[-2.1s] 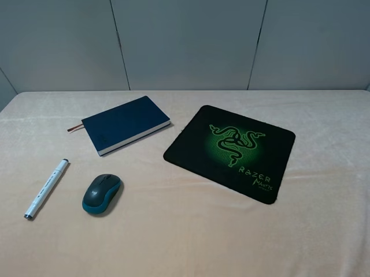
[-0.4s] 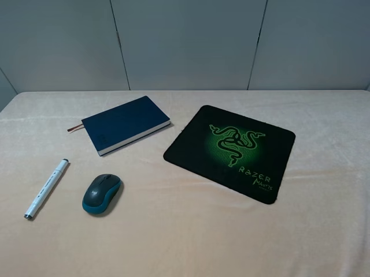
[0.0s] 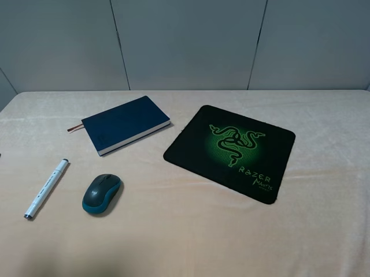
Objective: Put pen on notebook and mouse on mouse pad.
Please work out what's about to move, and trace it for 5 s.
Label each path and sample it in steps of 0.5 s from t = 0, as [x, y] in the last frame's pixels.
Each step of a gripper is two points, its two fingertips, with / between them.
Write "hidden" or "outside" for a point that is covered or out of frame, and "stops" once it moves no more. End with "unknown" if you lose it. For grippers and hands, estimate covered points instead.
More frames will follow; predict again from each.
white marker pen: [46, 189] [46, 189] [46, 189] [46, 189] [46, 189] [46, 189] [47, 190] [41, 185] [27, 160] [43, 126] [88, 113]
black robot gripper: outside [0, 174]/[43, 171] [6, 181]/[60, 182] [18, 186]/[66, 190] [26, 189]/[66, 192] [35, 191]/[60, 193] [39, 193]/[56, 195] [34, 189]/[46, 191] [21, 165]/[33, 167] [36, 130]/[48, 133] [81, 115]/[91, 119]

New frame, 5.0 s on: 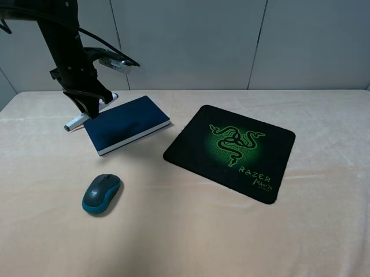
white marker pen: [91, 112] [99, 115] [106, 119] [110, 121] stops
black robot gripper: [85, 114]/[94, 118] [91, 113]/[107, 121] [98, 112]/[120, 125] [95, 105]/[123, 120] [81, 91]/[113, 107] [57, 70]/[99, 84] [51, 126]/[99, 141] [47, 177]/[101, 192] [57, 186]/[108, 197] [68, 188]/[116, 199] [79, 190]/[123, 201]

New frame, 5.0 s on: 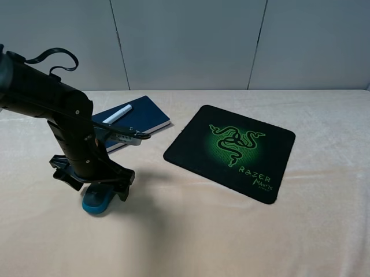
blue and gray mouse: [101, 194] [101, 194] [100, 188] [102, 155] [142, 138] [181, 131] [214, 140] [227, 143] stops
black robot gripper: [79, 190]/[124, 201] [86, 191]/[117, 197] [86, 185]/[115, 190] [87, 152]/[118, 158] [129, 134]/[157, 140] [169, 126]/[195, 132] [202, 134]/[226, 141] [214, 135]/[241, 145] [212, 133]/[246, 145] [209, 127]/[248, 140] [196, 104]/[241, 119]

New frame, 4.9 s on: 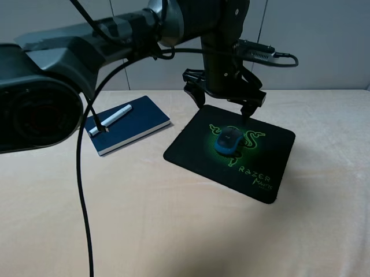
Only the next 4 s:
black robot gripper: [201, 108]/[244, 123] [181, 90]/[231, 108] [162, 73]/[219, 92] outside outside outside outside outside outside

